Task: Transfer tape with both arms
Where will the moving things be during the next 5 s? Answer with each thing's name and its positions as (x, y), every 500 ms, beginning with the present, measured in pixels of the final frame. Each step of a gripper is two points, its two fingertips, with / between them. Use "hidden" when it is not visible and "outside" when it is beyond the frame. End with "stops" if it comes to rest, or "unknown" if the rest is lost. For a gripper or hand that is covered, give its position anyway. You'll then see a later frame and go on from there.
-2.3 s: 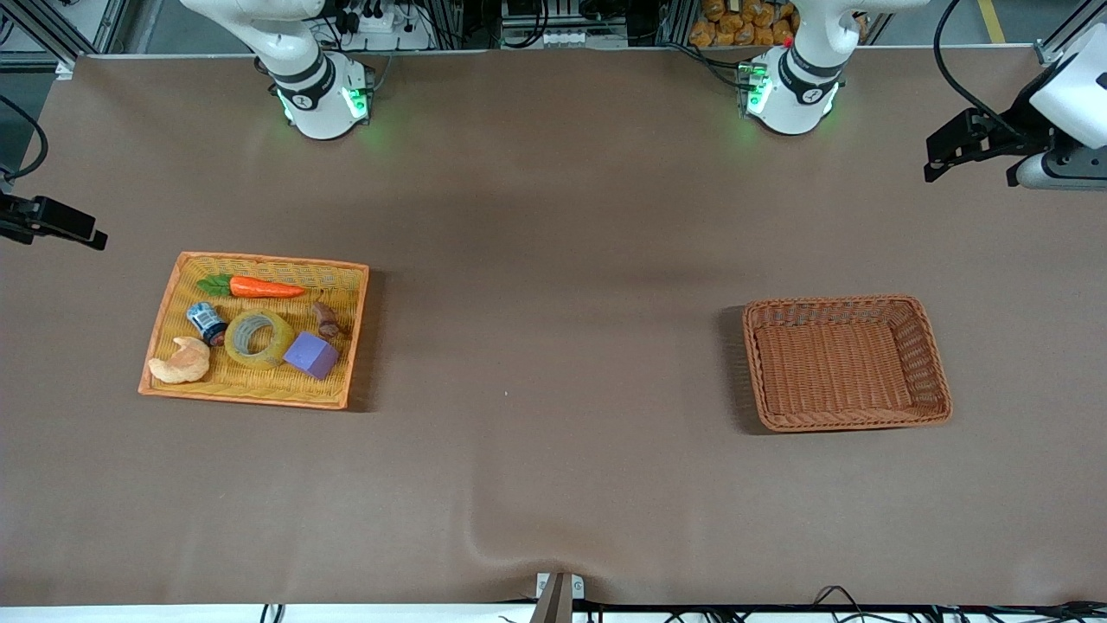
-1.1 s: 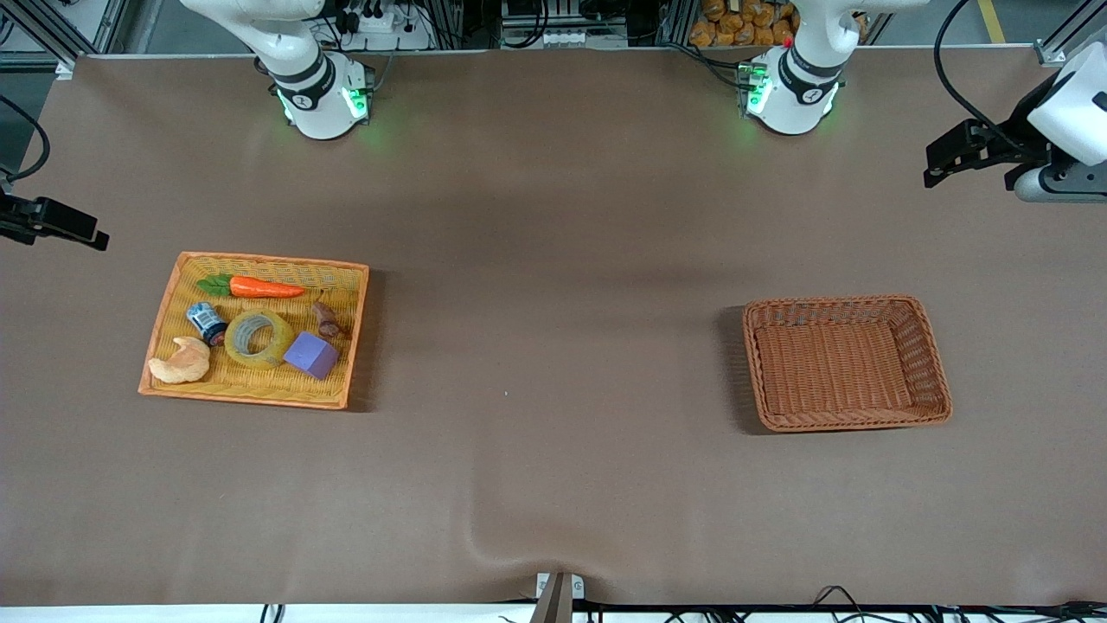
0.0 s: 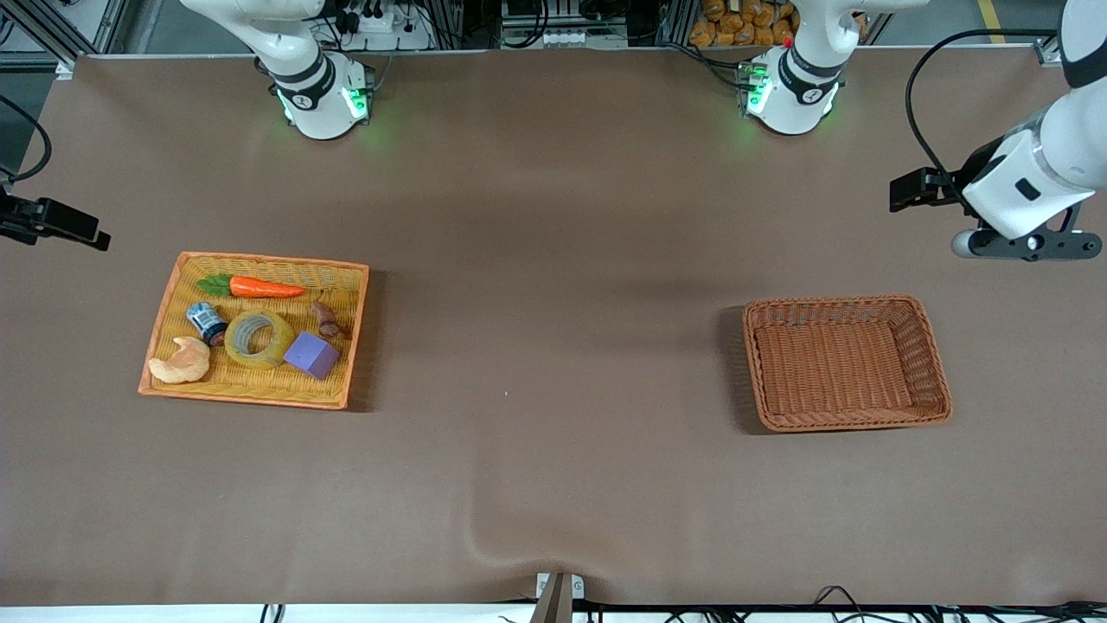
yellow tape roll: (259, 337) (259, 337) (259, 337) (259, 337) (259, 337) (259, 338) (258, 341) (258, 341) (258, 341) (272, 336) (315, 325)
robot's left gripper: (893, 207)/(961, 209) (885, 217)/(953, 220) (860, 240)/(924, 244) (853, 250)/(916, 254) stops
robot's right gripper: (38, 238)/(105, 243) (36, 243)/(103, 248) (60, 257)/(124, 261) (172, 315)/(225, 309) (229, 328)/(275, 314) (234, 336)/(275, 321) (241, 334)/(277, 321) (243, 327)/(283, 314) (247, 330)/(285, 317) (274, 328)/(288, 323) (257, 321)/(268, 316)

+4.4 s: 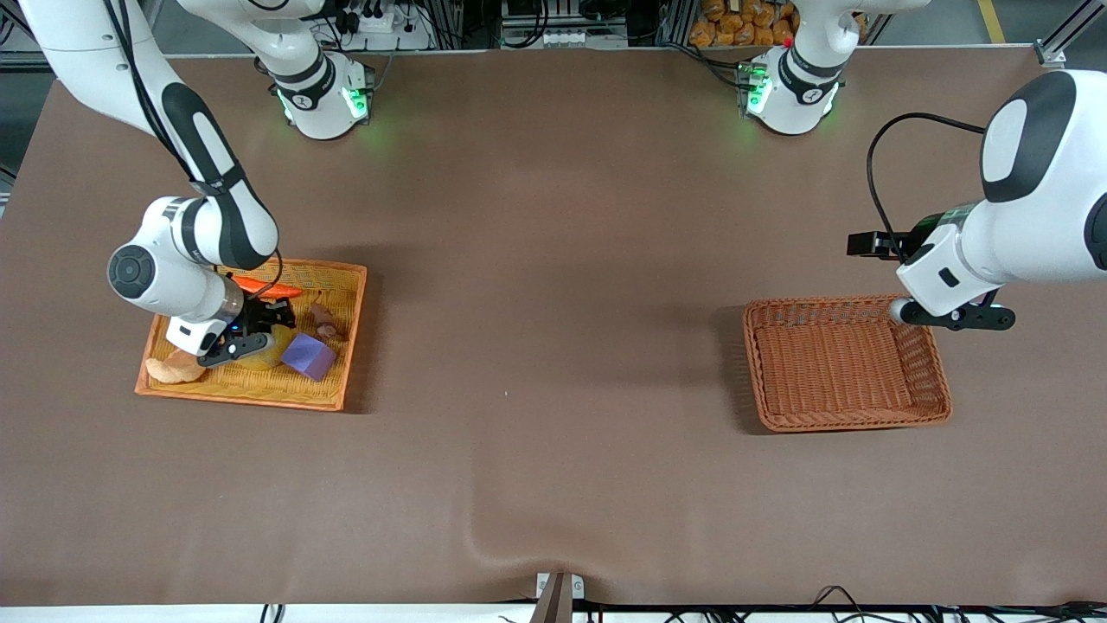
yellow tape roll: (261, 339) (304, 327) (347, 316) (422, 303) (522, 299) (560, 303) stops
robot's left gripper: (854, 250)/(917, 254) (854, 250)/(917, 254) (854, 250)/(917, 254) (855, 251)/(918, 254) (856, 252)/(918, 255) (856, 253)/(915, 255) (861, 262)/(909, 260) (835, 261)/(883, 265) (783, 270)/(837, 283) (806, 302)/(860, 311) (859, 347)/(893, 342)
robot's right gripper: (267, 329)/(289, 322) (270, 325)/(280, 320) (258, 301)/(270, 294) (457, 286)/(469, 281) (565, 283)/(576, 281) (577, 303)/(589, 300) (549, 302)/(588, 297) (391, 328)/(447, 328) (246, 316)/(302, 326) (97, 294)/(164, 295) (34, 250)/(104, 251)

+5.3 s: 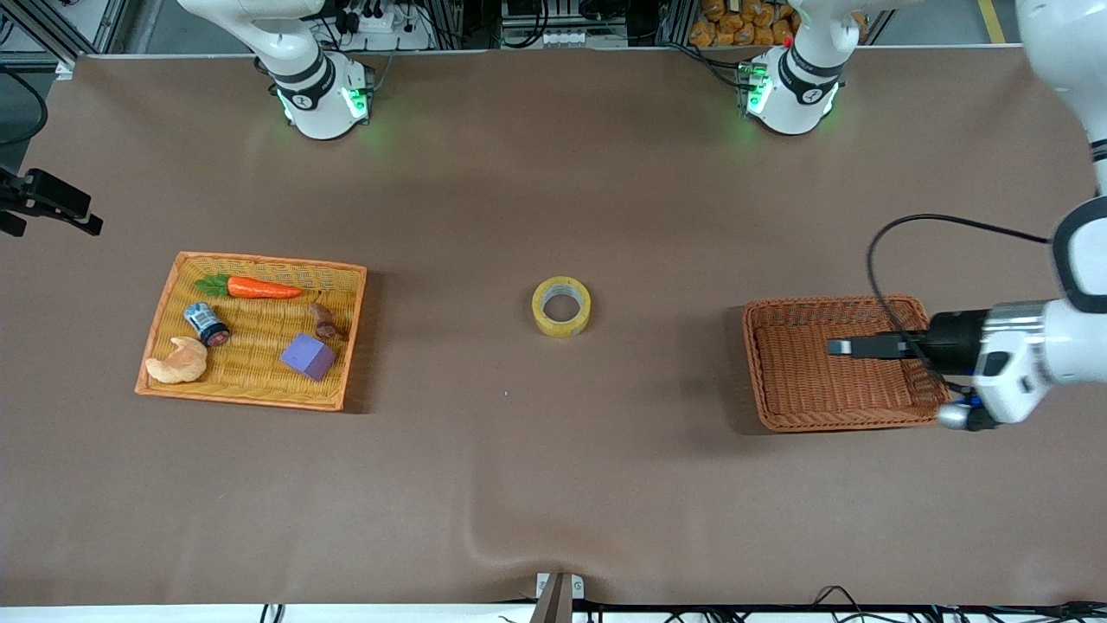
yellow tape roll: (560, 306) (560, 306) (560, 306) (560, 306) (560, 306) (560, 306) (564, 312) (568, 313) (579, 315) (595, 341) (711, 384)
robot's left gripper: (824, 348)/(860, 344) (649, 318)/(695, 318) (596, 307)/(641, 299) (576, 302)/(620, 290) (571, 307)/(614, 294) (567, 306)/(609, 293) (573, 317)/(615, 305) (573, 320)/(615, 309) (594, 322)/(607, 320) (609, 340)/(621, 338) (713, 385)/(725, 378)

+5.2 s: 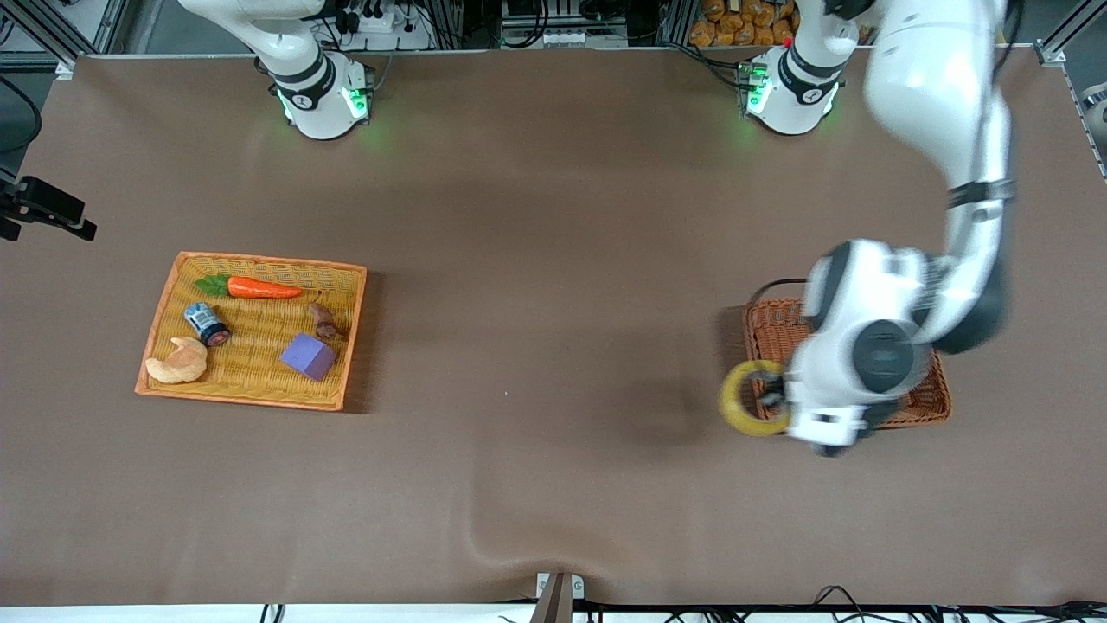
yellow tape roll: (758, 398) (838, 374) (866, 365) (867, 362) (852, 359) (846, 359) stops
robot's left gripper: (774, 387)/(785, 379) (843, 362)/(853, 352) (891, 355)/(902, 348) (877, 357)/(888, 351) (862, 350)/(873, 345) (851, 350)/(873, 339) (855, 365)/(898, 344) (883, 327)/(939, 315) (893, 275)/(959, 272) (893, 234)/(965, 234) (903, 229)/(973, 229)

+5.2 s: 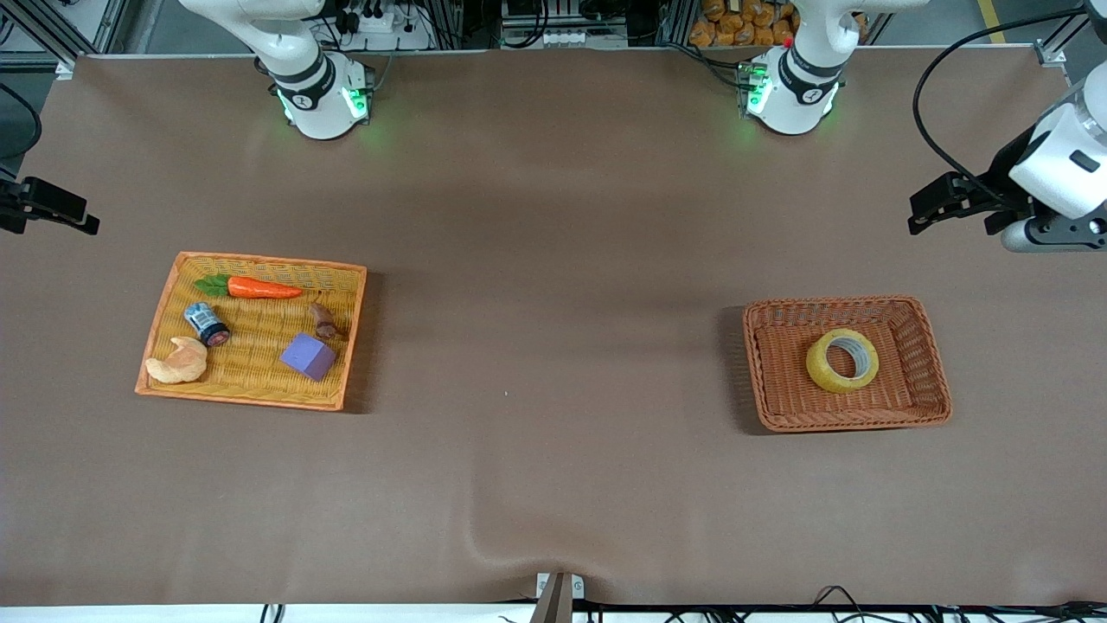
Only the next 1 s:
robot's left gripper: (912, 230)/(983, 229) (914, 232)/(984, 231) (922, 250)/(991, 248)

